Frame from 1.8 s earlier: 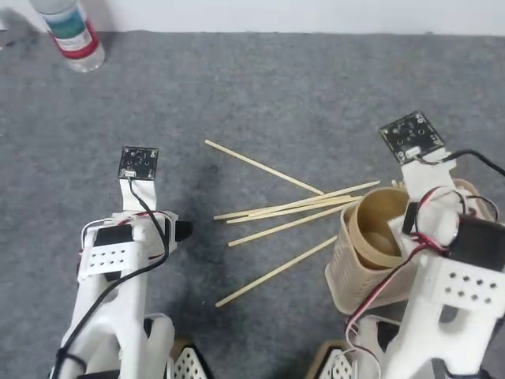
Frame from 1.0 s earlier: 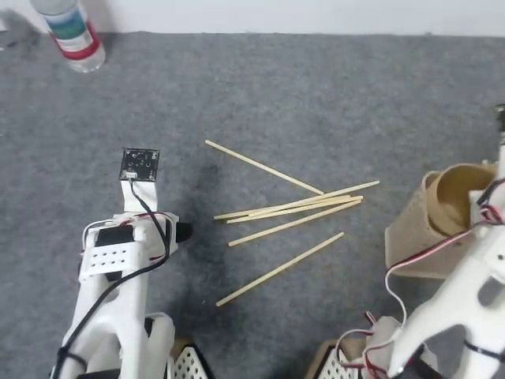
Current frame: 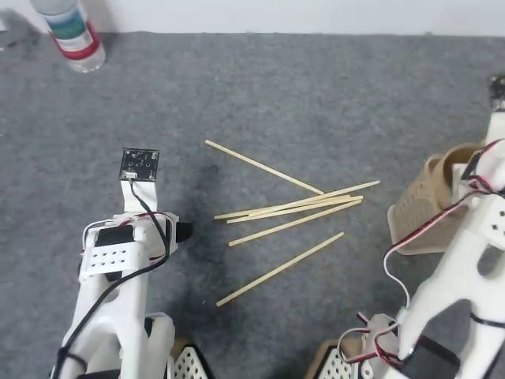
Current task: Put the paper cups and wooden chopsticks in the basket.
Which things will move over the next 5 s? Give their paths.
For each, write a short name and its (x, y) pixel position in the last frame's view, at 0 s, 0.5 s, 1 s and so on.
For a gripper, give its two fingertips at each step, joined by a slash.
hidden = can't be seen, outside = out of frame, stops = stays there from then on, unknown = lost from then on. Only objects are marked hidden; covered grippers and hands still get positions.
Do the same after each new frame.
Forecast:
wooden chopstick: (314, 199) (314, 199) (314, 199) (314, 199) (313, 197) (309, 202) (301, 189) (327, 152) (383, 111) hidden hidden
wooden chopstick: (295, 223) (295, 223) (295, 223) (295, 223) (294, 221) (311, 215) (310, 198) (302, 189) (284, 220) (281, 227) (281, 227)
wooden chopstick: (295, 209) (295, 209) (295, 209) (295, 209) (295, 210) (296, 220) stops
left gripper: (192, 227)/(192, 232) (192, 227)/(192, 231) (176, 217)/(177, 223) (164, 209)/(166, 216) stops
right gripper: (469, 182)/(488, 180) (456, 150)/(484, 145) (376, 187)/(395, 172) (310, 218)/(321, 194) (309, 220)/(318, 195) (309, 213)/(312, 203) (310, 199)/(314, 190) (332, 152)/(337, 146) (377, 89)/(388, 86) outside outside

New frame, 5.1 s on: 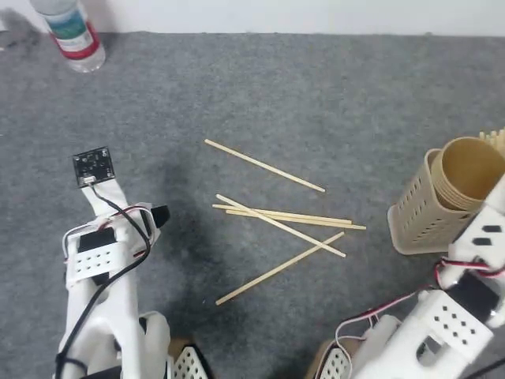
right gripper: outside outside outside outside (318, 146)/(343, 131) (276, 205)/(290, 188) (269, 226)/(280, 210) (272, 229)/(281, 214) (274, 230)/(283, 216) (275, 230)/(283, 218) (278, 230)/(281, 224)

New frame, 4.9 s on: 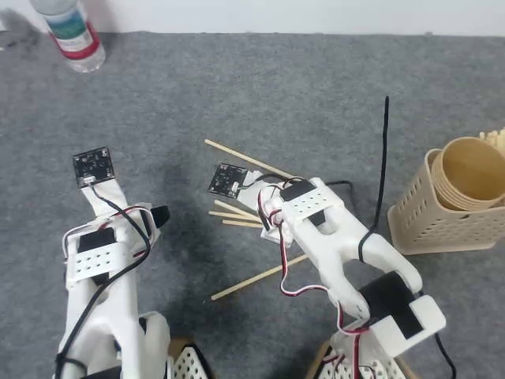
wooden chopstick: (281, 228) (281, 228) (331, 178) (380, 127) (420, 87) hidden hidden hidden hidden hidden hidden
right gripper: (278, 230)/(281, 224) (278, 230)/(281, 224) (325, 173)/(331, 169) (372, 116)/(381, 113) (410, 71)/(421, 69) outside outside outside outside (469, 109)/(492, 103) (328, 123)/(344, 108)

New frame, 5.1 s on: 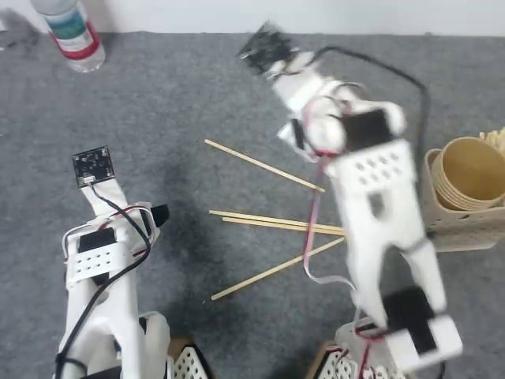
wooden chopstick: (265, 166) (265, 166) (265, 166) (280, 125) (298, 75) hidden hidden hidden hidden hidden hidden
right gripper: (300, 126)/(314, 109) (280, 177)/(290, 160) (281, 176)/(285, 169) (296, 137)/(300, 132) (316, 89)/(320, 83) (447, 94)/(453, 91) (497, 128)/(503, 127) outside outside outside outside

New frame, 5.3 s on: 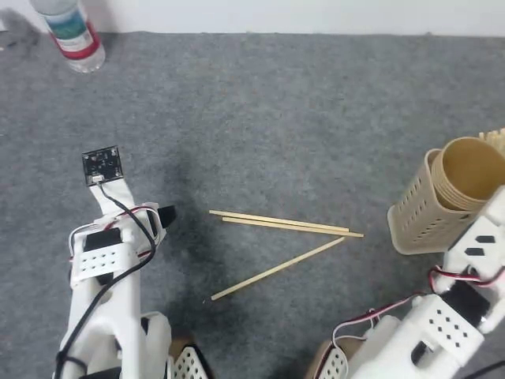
wooden chopstick: (279, 221) (279, 221) (279, 221) (277, 219) (274, 219) (274, 223) (281, 193) hidden hidden hidden hidden
right gripper: outside outside (308, 179)/(325, 162) (284, 217)/(294, 201) (281, 224)/(287, 214) (281, 227)/(283, 221) (284, 198)/(287, 193) (368, 192)/(371, 190) (451, 186)/(454, 187) (501, 182)/(503, 185) outside

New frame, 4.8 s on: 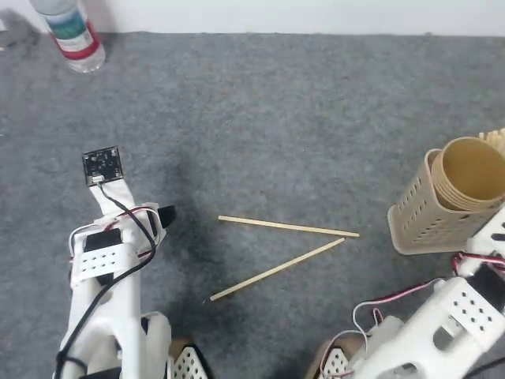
wooden chopstick: (289, 227) (289, 227) (289, 227) (289, 227) (289, 227) (289, 226) (288, 226) (287, 211) (363, 134) (478, 96) hidden
right gripper: outside outside outside (331, 151)/(355, 136) (290, 216)/(301, 198) (287, 235)/(294, 219) (287, 229)/(291, 221) (288, 215)/(291, 209) (362, 132)/(368, 127) (471, 84)/(481, 80) outside

